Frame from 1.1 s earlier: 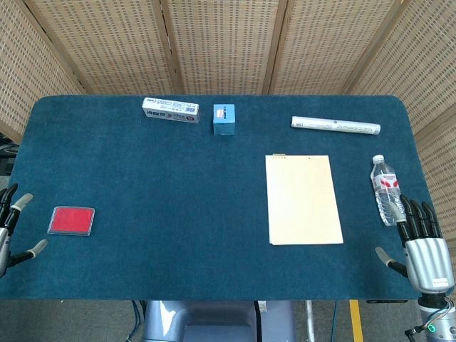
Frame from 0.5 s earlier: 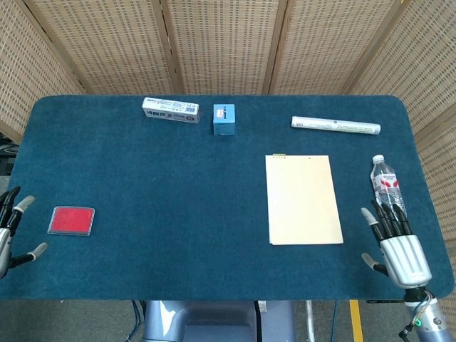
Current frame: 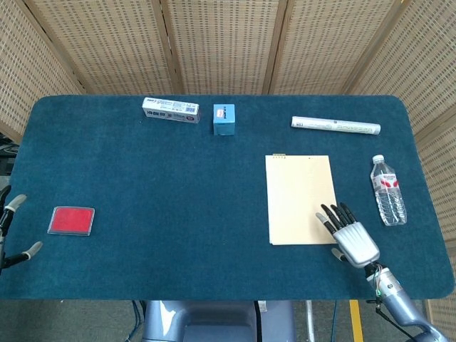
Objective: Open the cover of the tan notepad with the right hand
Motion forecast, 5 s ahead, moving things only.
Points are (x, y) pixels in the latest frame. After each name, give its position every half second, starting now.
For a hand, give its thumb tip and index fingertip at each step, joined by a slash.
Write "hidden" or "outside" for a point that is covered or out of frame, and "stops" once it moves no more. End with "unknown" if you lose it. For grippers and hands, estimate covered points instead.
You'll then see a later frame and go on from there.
tan notepad: (303, 199) (303, 199) (303, 199) (301, 197) (296, 190) (289, 178) (284, 170) (284, 170) (294, 184) (297, 219) (291, 229)
right robot hand: (333, 249)/(317, 214) (327, 247)/(311, 216) (327, 245)/(312, 214) (327, 240)/(313, 210) (324, 230)/(312, 202) (317, 215)/(304, 186) (313, 202)/(299, 170) (315, 206)/(304, 183) (330, 220)/(318, 197) (340, 261)/(323, 240) (335, 266)/(317, 247)

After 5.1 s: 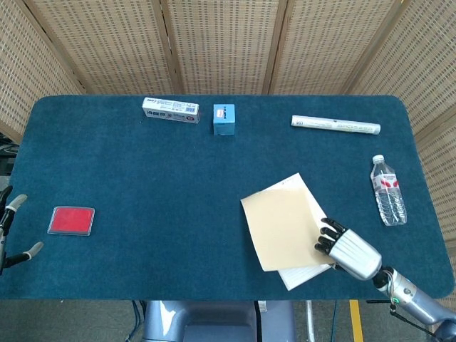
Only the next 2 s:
tan notepad: (289, 230) (277, 212) (266, 196) (265, 191) (265, 187)
left robot hand: (43, 243)/(26, 196) (41, 237)/(23, 190) (40, 232)/(22, 185) (40, 232)/(22, 185) (42, 234)/(25, 187)
right robot hand: (333, 266)/(316, 247) (295, 190)/(281, 163) (269, 150)/(256, 111) (279, 137)/(274, 87) (310, 118)/(315, 63)

